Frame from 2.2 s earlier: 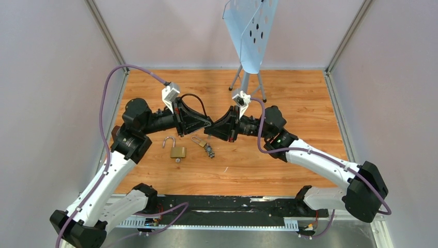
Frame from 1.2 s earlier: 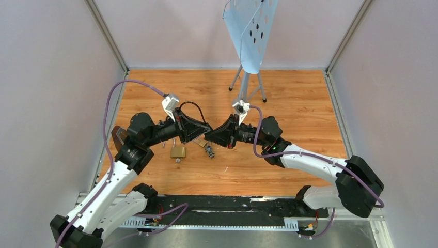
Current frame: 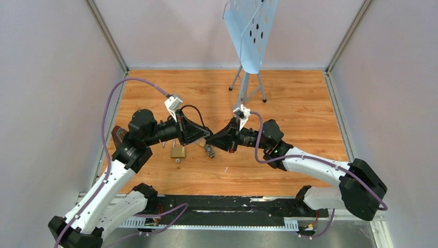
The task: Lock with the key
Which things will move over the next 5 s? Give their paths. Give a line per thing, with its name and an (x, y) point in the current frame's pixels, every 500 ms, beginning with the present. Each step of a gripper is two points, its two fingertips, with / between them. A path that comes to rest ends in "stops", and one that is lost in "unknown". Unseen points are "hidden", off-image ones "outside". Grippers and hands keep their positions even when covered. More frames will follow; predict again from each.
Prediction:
black cable lock: (197, 121) (191, 111) (185, 102) (187, 110) (188, 118) (190, 121) (192, 123) (203, 127) (214, 131) stops
small silver keys: hidden hidden (203, 115) (204, 125) (205, 135) hidden hidden hidden hidden hidden hidden
robot's left gripper: (206, 129)/(207, 130) (207, 129)/(208, 130) (197, 109)/(198, 110) (200, 118)/(201, 119) (200, 127)/(200, 128) (200, 128)/(200, 129) (196, 119)/(202, 134) (183, 115)/(195, 131) (208, 117)/(216, 139) (220, 121)/(224, 141) (228, 126)/(230, 138)
robot's right gripper: (207, 141)/(207, 140) (210, 142)/(210, 141) (216, 158)/(218, 144) (215, 152)/(218, 134) (198, 145)/(203, 127) (197, 137)/(198, 131) (201, 142)/(201, 142) (216, 137)/(216, 137) (217, 140)/(217, 141) (218, 138)/(218, 139) (219, 136)/(219, 137)

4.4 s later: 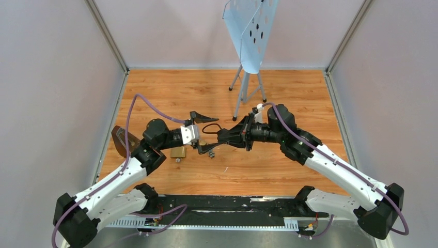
black cable lock: (214, 131) (215, 129) (215, 129) (212, 128) (209, 129) (206, 139) (203, 145) (203, 145) (203, 145) (206, 145) (207, 147)
small silver keys: hidden hidden hidden (225, 129) (224, 132) (222, 144) (221, 152) (221, 152) (221, 151) (224, 149) (226, 150)
robot's left gripper: (219, 120)/(223, 141) (228, 125)/(230, 140) (228, 128)/(230, 133) (227, 125)/(228, 130) (221, 126)/(223, 130) (218, 147)/(218, 152) (219, 153)/(219, 157) (219, 153)/(219, 157) (218, 151)/(218, 156) (222, 145)/(222, 150) (220, 151)/(220, 155)
robot's right gripper: (218, 138)/(218, 139) (218, 137)/(218, 138) (220, 136)/(220, 137) (223, 129)/(225, 147) (240, 131)/(244, 133) (226, 143)/(228, 133) (222, 152)/(221, 147) (220, 151)/(220, 149) (221, 148)/(221, 146) (226, 140)/(226, 140) (231, 148)/(231, 147)

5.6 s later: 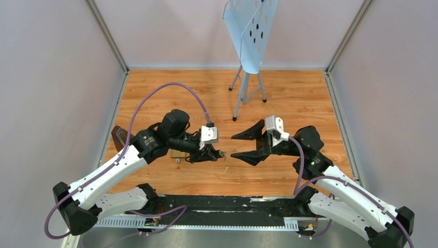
black cable lock: (204, 156) (203, 156) (202, 156) (203, 154) (204, 150) (206, 147) (208, 142) (208, 142) (224, 142) (255, 140) (266, 143)
small silver keys: (224, 155) (222, 154) (221, 155) (222, 153) (223, 149) (224, 150) (225, 150) (230, 140) hidden hidden hidden
robot's left gripper: (217, 155)/(217, 159) (217, 156)/(217, 159) (217, 155)/(217, 159) (216, 156)/(216, 160) (221, 148)/(221, 159) (225, 149)/(224, 159) (225, 153)/(225, 161) (222, 147)/(223, 156) (229, 138)/(231, 145) (265, 132)/(271, 135) (271, 134)/(280, 135)
robot's right gripper: (230, 154)/(231, 137) (223, 152)/(224, 146) (222, 156)/(222, 150) (222, 154)/(222, 153) (222, 148)/(222, 147) (223, 150)/(223, 149) (224, 152)/(224, 151) (234, 145)/(235, 143) (250, 121)/(251, 121) (291, 134)/(292, 135) (293, 143)/(294, 144)

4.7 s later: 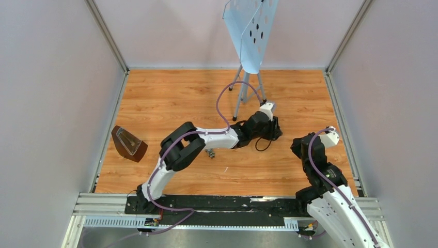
small long-shackle brass padlock: hidden hidden hidden hidden hidden (200, 142) hidden hidden (199, 123) (204, 114) (206, 107)
key with figurine keychain: (209, 151) (209, 151) (209, 151) (209, 151) (209, 151) (209, 151) (209, 151) (209, 148) (206, 141) (209, 132) (210, 126)
robot's left gripper: (276, 131)/(282, 133) (267, 131)/(284, 134) (243, 123)/(262, 126) (198, 130)/(218, 131) (179, 145)/(199, 143) (166, 148)/(185, 144) (158, 147)/(177, 142) (158, 147)/(176, 143) (173, 141)/(192, 142) (195, 129)/(212, 138) (196, 119)/(213, 127)
robot's right gripper: (295, 140)/(295, 141) (292, 145)/(293, 145) (283, 145)/(284, 146) (268, 142)/(274, 147) (246, 137)/(257, 139) (205, 146)/(217, 140) (199, 147)/(206, 139) (201, 143)/(205, 139) (199, 127)/(204, 126) (206, 118)/(210, 117) (206, 108)/(210, 109)

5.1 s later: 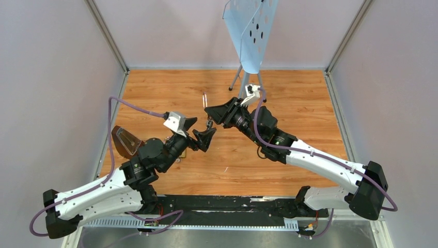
small long-shackle brass padlock: (206, 105) (207, 105) (206, 100) (208, 99) (210, 101) (211, 103) (212, 104) (213, 104) (214, 105) stops
robot's left gripper: (198, 118)/(216, 128) (212, 128)/(212, 129) (212, 130)/(212, 130) (201, 128)/(216, 138) (203, 120)/(214, 125) (200, 114)/(213, 120) (209, 112)/(221, 118) (214, 113)/(217, 115) (208, 112)/(217, 116) (210, 111)/(218, 114) (214, 113)/(216, 114)

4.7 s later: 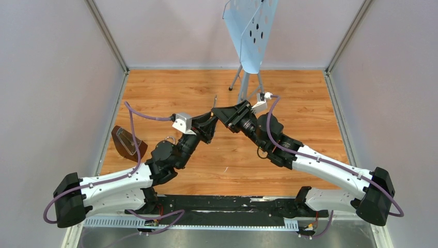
small long-shackle brass padlock: (214, 105) (217, 109) (219, 112) (221, 117) stops
key with figurine keychain: (213, 129) (213, 132) (214, 135) (214, 138) (215, 140) (214, 138) (214, 136) hidden (215, 139) stops
robot's left gripper: (212, 112)/(218, 114) (215, 114)/(216, 115) (216, 118)/(217, 119) (219, 124)/(220, 125) (215, 120)/(224, 127) (218, 122)/(225, 127) (218, 125)/(222, 128) (217, 130)/(223, 134) (210, 122)/(221, 130) (216, 122)/(223, 127) (219, 123)/(219, 123)
robot's right gripper: (213, 110)/(215, 112) (213, 110)/(217, 114) (216, 109)/(223, 115) (217, 112)/(219, 114) (216, 113)/(218, 115) stops

